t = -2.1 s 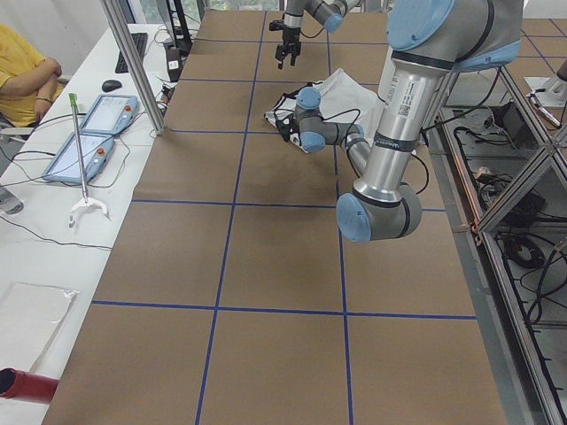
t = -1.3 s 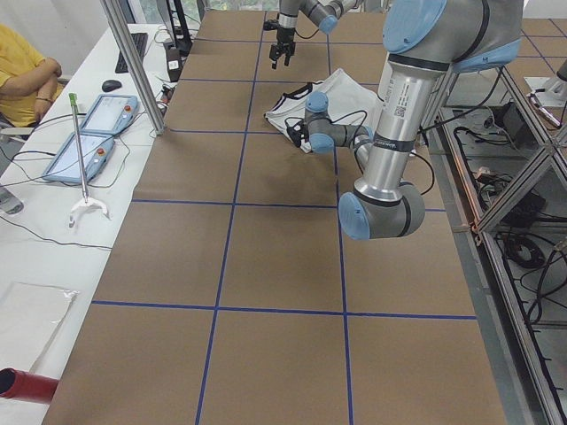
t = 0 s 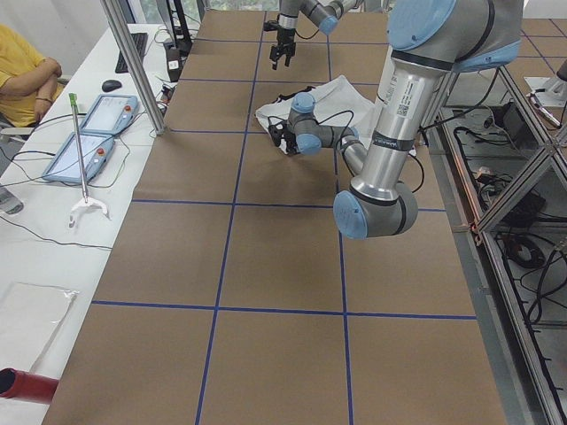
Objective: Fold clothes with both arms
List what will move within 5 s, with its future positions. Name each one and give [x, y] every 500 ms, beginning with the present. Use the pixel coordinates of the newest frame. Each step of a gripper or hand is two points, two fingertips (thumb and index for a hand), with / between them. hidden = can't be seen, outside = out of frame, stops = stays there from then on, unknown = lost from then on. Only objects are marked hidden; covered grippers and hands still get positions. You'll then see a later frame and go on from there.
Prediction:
white shirt with black trim: [315, 113] [290, 123] [266, 132] [261, 132] stops
robot's left gripper: [288, 151]/[288, 151] [238, 146]/[238, 146] [200, 138]/[200, 138] [193, 134]/[193, 133] [204, 137]/[204, 127] [210, 142]/[210, 131] [210, 143]/[211, 132] [211, 146]/[212, 135] stops
robot's right gripper: [275, 70]/[286, 67] [275, 70]/[286, 67] [274, 70]/[285, 67] [272, 74]/[283, 72] [273, 88]/[281, 83] [284, 104]/[285, 94] [289, 114]/[286, 102] [292, 119]/[288, 106] [294, 117]/[289, 103] [291, 103]/[285, 88] [287, 101]/[281, 86]

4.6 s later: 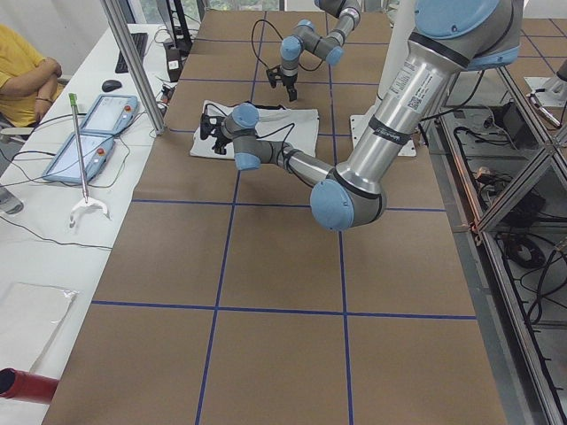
robot's right gripper: [291, 101]/[285, 87] [284, 102]/[279, 88] [272, 117]/[268, 103] [266, 119]/[262, 104] [259, 113]/[256, 98] [252, 99]/[248, 85] [253, 99]/[251, 84] [274, 107]/[278, 95] [290, 115]/[302, 106] [301, 119]/[315, 113] [304, 121]/[318, 115]

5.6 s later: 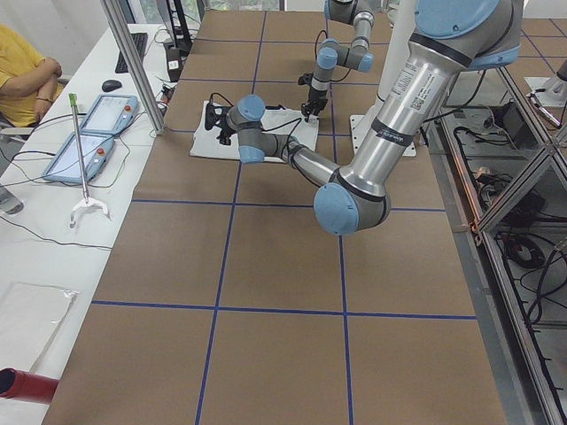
white shirt with black trim: [256, 132] [258, 131] [260, 130] [261, 130] [262, 130] [262, 129] [262, 129] [262, 129] [263, 129] [265, 128] [272, 128]
robot's left gripper: [219, 138]/[219, 126] [219, 138]/[220, 126] [243, 131]/[241, 119] [294, 132]/[289, 122] [321, 158]/[315, 149] [324, 157]/[317, 149] [324, 158]/[317, 150] [322, 157]/[318, 152] [320, 150]/[320, 150] [322, 141]/[322, 140] [335, 137]/[334, 137]
robot's right gripper: [306, 122]/[315, 118] [310, 120]/[311, 119] [311, 112]/[313, 112] [313, 111]/[314, 110] [313, 111]/[315, 110] [313, 110]/[315, 110] [313, 110]/[315, 110] [313, 110]/[315, 110] [313, 110]/[315, 110] [317, 108]/[319, 108] [328, 104]/[330, 104]

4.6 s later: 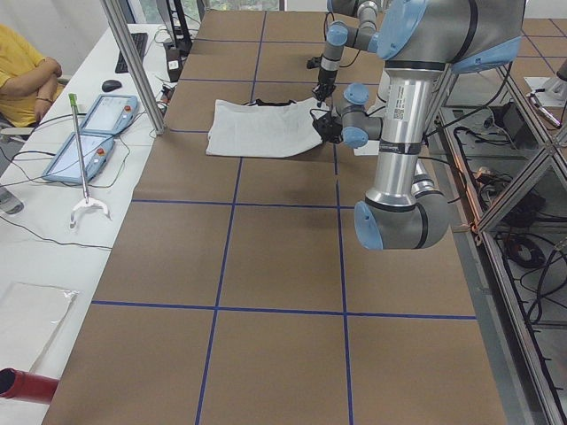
white shirt with black trim: [265, 128] [273, 127] [280, 127] [271, 128] [263, 129] [258, 128] [253, 128] stops
robot's left gripper: [323, 140]/[323, 140] [338, 135]/[338, 135] [338, 124]/[338, 123] [309, 113]/[308, 113] [267, 120]/[266, 119] [245, 129]/[245, 128] [224, 143]/[222, 134] [217, 149]/[216, 129] [205, 168]/[213, 149] [183, 207]/[200, 188] [170, 252]/[190, 230]
robot's right gripper: [319, 108]/[320, 107] [330, 103]/[332, 102] [328, 93]/[329, 93] [302, 85]/[303, 85] [272, 85]/[274, 85] [252, 92]/[254, 92] [227, 92]/[236, 89] [218, 79]/[230, 73] [222, 62]/[230, 55] [231, 32]/[234, 25] [246, 14]/[248, 8]

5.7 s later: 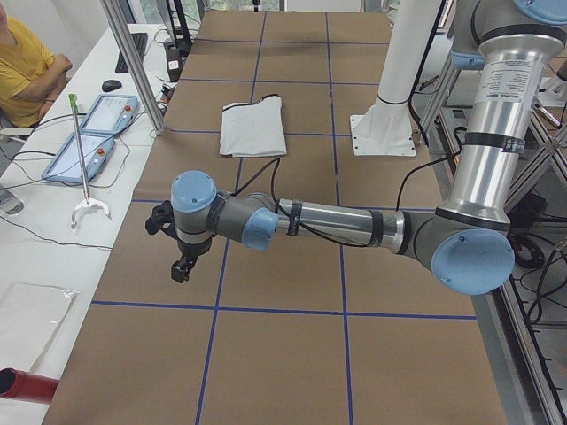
hand on the left: [42, 108]/[41, 119] outside outside outside outside outside outside [107, 22]/[116, 18] [116, 26]/[126, 23] [125, 31]/[136, 28] [132, 35]/[144, 32]
robot's left gripper: [186, 277]/[205, 251] [194, 278]/[212, 251] [195, 279]/[213, 251] [195, 278]/[212, 251] [195, 277]/[212, 250] [195, 278]/[212, 250] [195, 278]/[213, 250] [195, 278]/[212, 251] [195, 278]/[212, 251] [195, 279]/[213, 252] [195, 286]/[213, 259]

